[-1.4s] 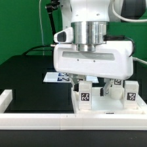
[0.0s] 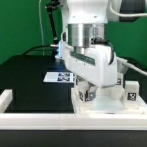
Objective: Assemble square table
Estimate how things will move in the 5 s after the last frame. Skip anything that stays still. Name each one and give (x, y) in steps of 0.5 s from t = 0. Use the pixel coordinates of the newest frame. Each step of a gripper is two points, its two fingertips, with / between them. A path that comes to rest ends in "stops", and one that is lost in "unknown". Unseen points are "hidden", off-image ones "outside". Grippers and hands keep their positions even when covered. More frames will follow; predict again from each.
gripper: (84, 93)/(90, 97) (86, 95)/(85, 99) (87, 91)/(90, 97) (81, 93)/(99, 98) (80, 95)/(101, 100) (82, 95)/(92, 99) (87, 94)/(84, 101) (98, 97)/(89, 103) (101, 94)/(91, 102) (98, 87)/(100, 98) (87, 87)/(107, 94)

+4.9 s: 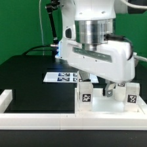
gripper: (89, 87)/(106, 95) (76, 90)/(101, 94) (67, 93)/(94, 94) (75, 93)/(86, 95) (77, 95)/(86, 98) (77, 95)/(86, 98) (77, 95)/(86, 98) (80, 92)/(80, 97) (81, 92)/(78, 95) (83, 93)/(76, 96) (91, 81)/(78, 87)

